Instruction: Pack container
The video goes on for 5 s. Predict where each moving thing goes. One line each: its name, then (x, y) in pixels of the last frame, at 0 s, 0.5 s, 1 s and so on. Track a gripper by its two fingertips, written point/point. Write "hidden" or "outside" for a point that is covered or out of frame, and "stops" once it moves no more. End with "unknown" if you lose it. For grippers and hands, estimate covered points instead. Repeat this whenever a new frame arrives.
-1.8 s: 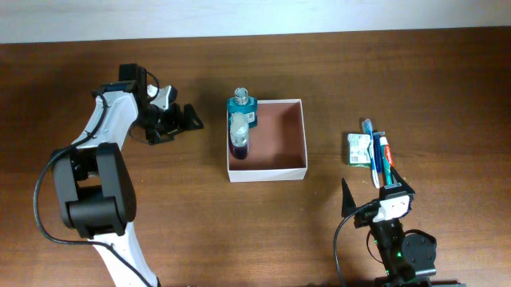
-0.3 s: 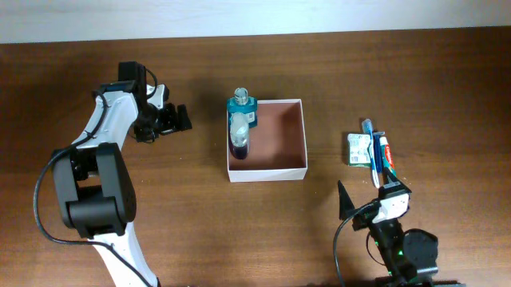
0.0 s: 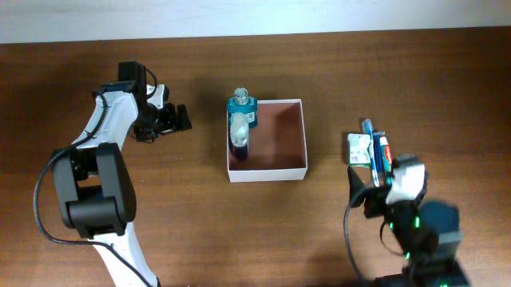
robot's right gripper: (351, 166)/(393, 158) (343, 135)/(384, 129) (347, 147)/(375, 144) (351, 148)/(376, 149) (353, 141)/(378, 143) (338, 147)/(360, 148) (339, 146)/(361, 148) (338, 148)/(365, 147) (338, 150)/(365, 149) (329, 151)/(355, 151) (332, 150)/(360, 148)

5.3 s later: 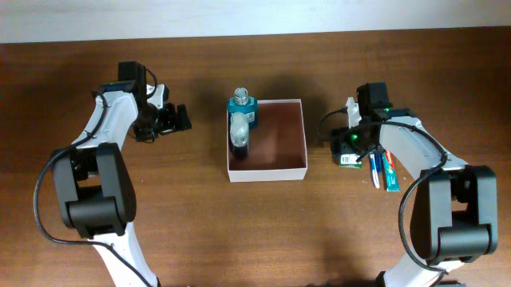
green and white soap packet: (350, 151) (350, 151) (351, 151) (354, 147) (351, 142) (324, 131) (291, 130) (286, 133) (284, 135) stops
robot's right gripper: (332, 148)/(360, 146) (331, 147)/(359, 145) (340, 148)/(359, 148) (344, 153)/(356, 153) (343, 136)/(355, 137) (310, 124)/(323, 124) (274, 123)/(287, 123) (270, 128)/(282, 128) (273, 132)/(286, 132) stops

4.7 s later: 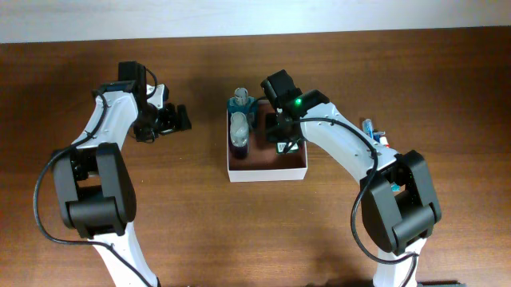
robot's right gripper: (275, 134)/(286, 133) (275, 134)/(286, 133) (275, 141)/(286, 141) (271, 138)/(290, 137) (317, 110)/(341, 110) (369, 129)/(386, 131) (364, 149)/(373, 150) (363, 149)/(376, 150) (361, 153)/(373, 153) (360, 153)/(372, 153) (356, 155)/(368, 155)

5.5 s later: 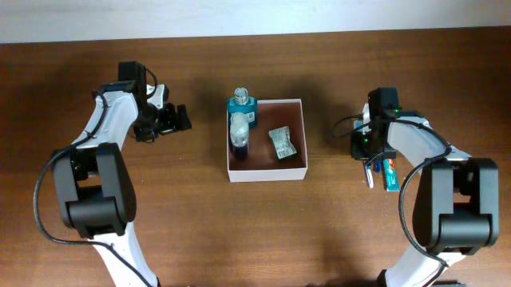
blue and white toothbrush: (364, 152) (363, 152) (363, 152) (354, 135) (333, 119) (298, 126) (285, 126) (283, 131) (282, 130) (282, 132) (283, 135)
robot's right gripper: (359, 155)/(364, 156) (356, 156)/(365, 156) (361, 156)/(361, 156) (356, 136)/(356, 136) (329, 122)/(329, 122) (296, 131)/(296, 131) (282, 127)/(282, 127) (282, 136)/(282, 136) (280, 133)/(280, 133) (280, 132)/(280, 132) (282, 139)/(282, 139)

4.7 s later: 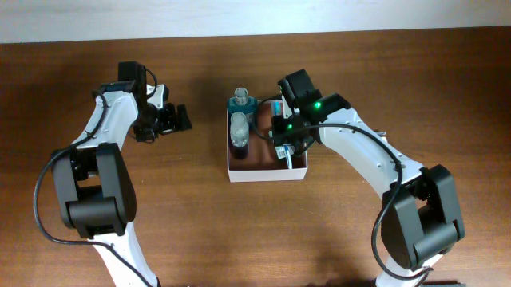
blue and white toothbrush: (283, 133) (283, 136) (280, 136) (270, 142) stops
robot's right gripper: (281, 136)/(281, 136) (281, 138)/(281, 138) (279, 134)/(279, 134) (274, 138)/(276, 138) (271, 142)/(272, 142) (340, 122)/(343, 122) (389, 135)/(396, 136) (373, 151)/(384, 152) (364, 152)/(377, 152) stops

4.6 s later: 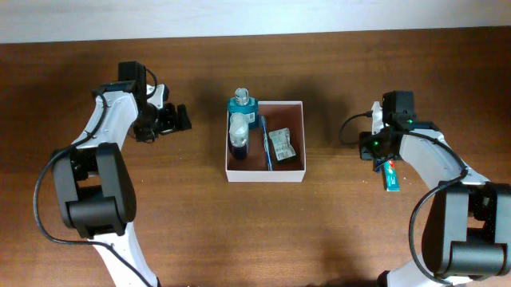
blue disposable razor: (377, 150) (377, 150) (377, 150) (377, 150) (377, 150) (375, 151) (376, 154) (352, 131) (311, 123) (290, 128) (284, 132)
robot's right gripper: (363, 150)/(376, 150) (362, 150)/(378, 150) (361, 152)/(378, 151) (360, 155)/(376, 155) (369, 156)/(378, 157) (372, 155)/(375, 155) (373, 159)/(373, 159) (352, 132)/(352, 132) (306, 127)/(307, 127) (279, 127)/(279, 127) (275, 136)/(275, 136)

